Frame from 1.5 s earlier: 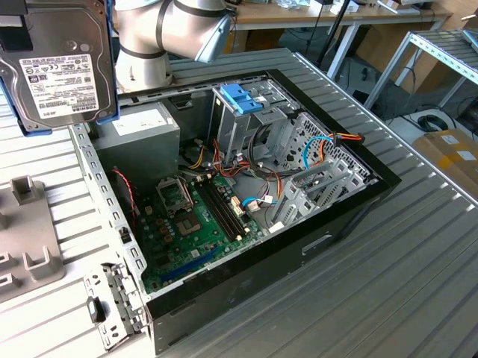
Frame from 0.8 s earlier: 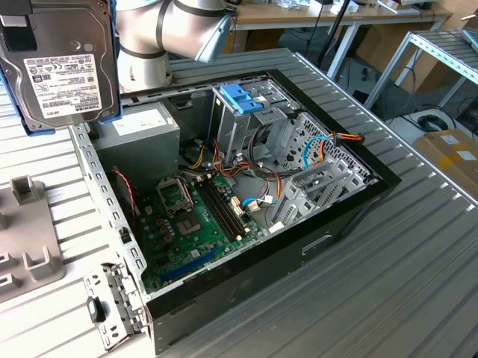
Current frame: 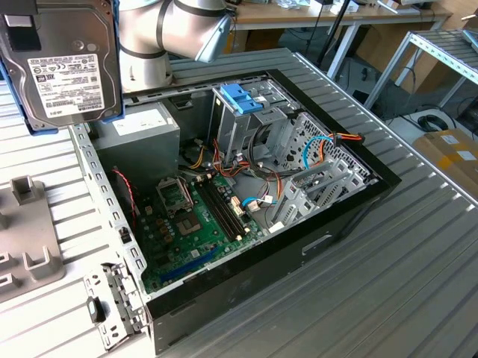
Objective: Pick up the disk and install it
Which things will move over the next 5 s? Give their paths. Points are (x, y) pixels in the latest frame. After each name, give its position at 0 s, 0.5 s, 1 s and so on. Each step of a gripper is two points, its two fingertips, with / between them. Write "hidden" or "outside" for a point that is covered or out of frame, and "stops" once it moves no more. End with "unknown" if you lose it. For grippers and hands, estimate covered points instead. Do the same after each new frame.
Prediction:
hard disk in blue caddy: (62, 61) (64, 61) (65, 61) (67, 61) (70, 61) (72, 61) (75, 61) (77, 60) (80, 60) (82, 60) (85, 60)
gripper: (31, 38)/(37, 54) (33, 38)/(40, 54) (35, 38)/(41, 54) (37, 38)/(43, 54) (39, 38)/(46, 54) (41, 38)/(48, 54) (44, 38)/(51, 54) (48, 38)/(55, 54) (51, 37)/(58, 53) (54, 37)/(61, 53) (57, 37)/(64, 53)

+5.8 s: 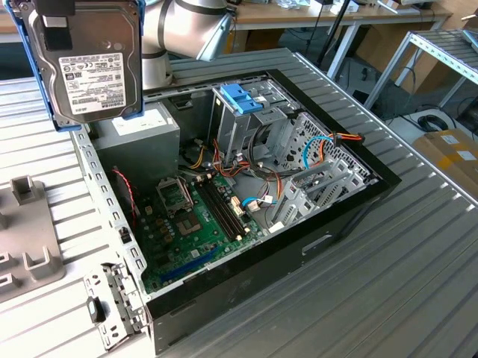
hard disk in blue caddy: (89, 60) (91, 60) (94, 59) (96, 59) (98, 59) (100, 59) (102, 59) (104, 59) (106, 60) (109, 63) (111, 65)
gripper: (61, 37)/(69, 53) (64, 37)/(71, 53) (66, 37)/(74, 52) (69, 37)/(76, 52) (71, 37)/(79, 52) (73, 37)/(81, 52) (75, 37)/(83, 52) (78, 36)/(86, 52) (81, 38)/(89, 53) (83, 41)/(91, 56) (85, 44)/(93, 60)

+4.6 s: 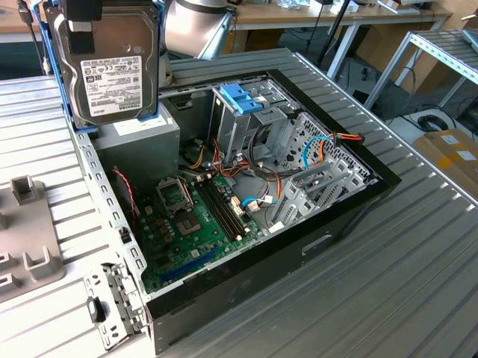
hard disk in blue caddy: (109, 63) (111, 66) (113, 69) (114, 71) (116, 74) (117, 76) (119, 79) (121, 82) (122, 85) (124, 88) (126, 91)
gripper: (83, 41)/(91, 57) (85, 45)/(93, 60) (86, 47)/(95, 63) (88, 49)/(96, 66) (89, 52)/(98, 68) (91, 54)/(100, 71) (92, 57)/(101, 74) (94, 61)/(103, 78) (96, 64)/(106, 82) (98, 67)/(108, 85) (100, 70)/(109, 88)

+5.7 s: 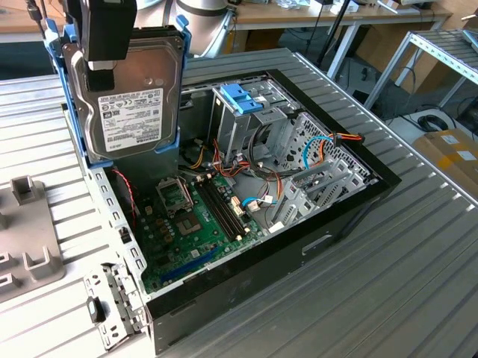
hard disk in blue caddy: (128, 95) (133, 104) (137, 112) (142, 120) (143, 123) (145, 123) (148, 123) (150, 124) (152, 124) (155, 124) (157, 123)
gripper: (102, 74)/(112, 92) (104, 76)/(113, 95) (113, 91)/(123, 112) (118, 100)/(129, 121) (119, 102)/(130, 123) (120, 102)/(132, 123) (123, 102)/(134, 123) (125, 102)/(137, 123) (128, 102)/(139, 123) (130, 102)/(142, 123) (133, 102)/(144, 123)

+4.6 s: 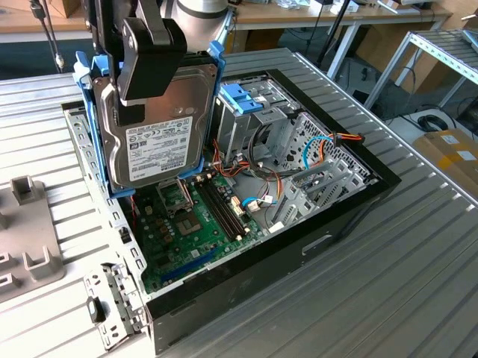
hard disk in blue caddy: (155, 124) (158, 123) (160, 123) (162, 123) (164, 123) (166, 123) (168, 123) (171, 122) (174, 122) (176, 122) (178, 121)
gripper: (131, 102)/(143, 123) (133, 102)/(144, 123) (135, 102)/(147, 122) (137, 101)/(149, 122) (139, 101)/(151, 122) (141, 101)/(153, 121) (144, 100)/(156, 121) (146, 100)/(158, 120) (149, 100)/(161, 120) (151, 99)/(163, 120) (153, 99)/(165, 119)

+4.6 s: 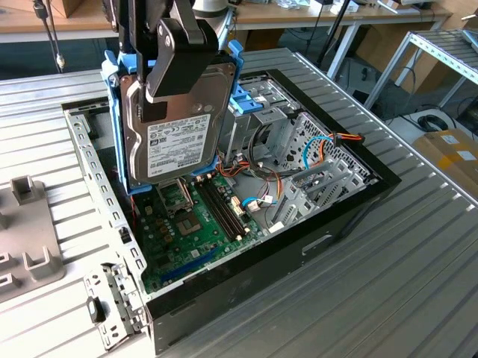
hard disk in blue caddy: (176, 122) (178, 121) (180, 121) (181, 121) (183, 121) (185, 121) (186, 121) (187, 121) (188, 121) (190, 121) (192, 121)
gripper: (152, 99)/(164, 120) (153, 99)/(166, 119) (155, 99)/(167, 119) (157, 99)/(169, 119) (158, 99)/(171, 119) (160, 99)/(172, 119) (161, 99)/(174, 119) (163, 99)/(175, 119) (164, 99)/(177, 119) stops

